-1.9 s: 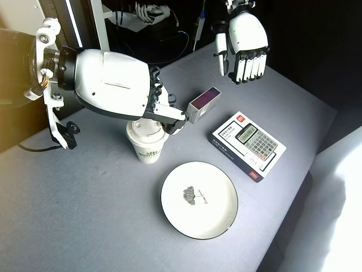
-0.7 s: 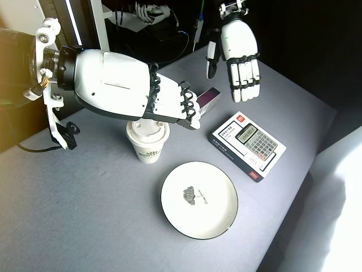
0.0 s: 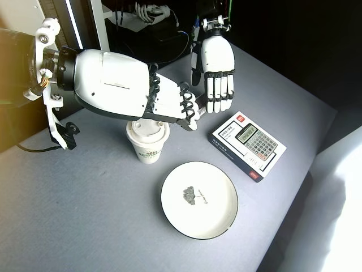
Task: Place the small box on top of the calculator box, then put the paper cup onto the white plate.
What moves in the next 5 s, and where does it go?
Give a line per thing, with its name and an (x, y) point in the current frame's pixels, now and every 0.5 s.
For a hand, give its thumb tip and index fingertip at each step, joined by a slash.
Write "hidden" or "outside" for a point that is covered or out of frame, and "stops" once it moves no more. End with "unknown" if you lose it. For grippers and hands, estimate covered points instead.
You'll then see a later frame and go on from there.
small white and purple box: (204, 105) (204, 105) (204, 105) (203, 103) (204, 101) (211, 102) (229, 107) (234, 119) (239, 125) (242, 131) (241, 133)
right robot hand: (195, 85)/(210, 112) (200, 91)/(215, 117) (199, 94)/(211, 119) (201, 95)/(208, 114) (202, 95)/(207, 111) (211, 94)/(216, 112) (230, 98)/(238, 115) (236, 110)/(244, 128) (241, 117)/(249, 135) (241, 122)/(255, 144) (235, 124)/(261, 152)

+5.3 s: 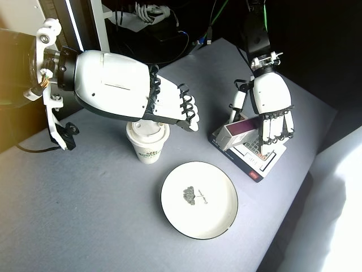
left robot hand: (153, 101)/(192, 100) (149, 100)/(191, 100) (146, 99)/(190, 100) (143, 97)/(188, 98) (142, 96)/(186, 96) (144, 96)/(187, 96) (144, 96)/(185, 96) (141, 95)/(180, 96) (139, 105)/(179, 109) (141, 106)/(179, 107) (139, 111)/(178, 112)
right robot hand: (231, 125)/(264, 155) (224, 118)/(264, 148) (217, 112)/(264, 142) (203, 93)/(244, 125) (188, 72)/(219, 105) (176, 60)/(198, 93) (171, 58)/(189, 91) (169, 60)/(186, 91) (166, 61)/(183, 92) (167, 62)/(183, 92) (169, 63)/(184, 93)

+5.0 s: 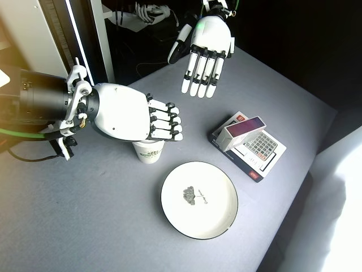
white lidded paper cup: (148, 139) (148, 138) (148, 137) (148, 137) (145, 136) (138, 134) (147, 139) (174, 150) (200, 162) hidden hidden
left robot hand: (139, 111)/(178, 112) (137, 112)/(178, 112) (136, 113)/(178, 112) (135, 114)/(179, 114) (133, 115)/(172, 116) (130, 116)/(161, 117) (140, 120)/(171, 122) (168, 129)/(201, 132) (195, 139)/(231, 143) (200, 161)/(236, 163) (203, 167)/(238, 171)
right robot hand: (169, 63)/(184, 93) (172, 64)/(187, 94) (173, 65)/(188, 94) (173, 65)/(188, 94) (173, 65)/(188, 94) (174, 65)/(188, 95) stops

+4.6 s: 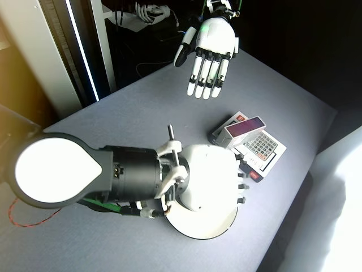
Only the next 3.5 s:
left robot hand: (199, 165)/(235, 168) (204, 168)/(239, 172) (200, 166)/(241, 174) (196, 163)/(243, 176) (193, 160)/(247, 178) (191, 155)/(258, 178) (186, 141)/(260, 172) (179, 128)/(260, 163)

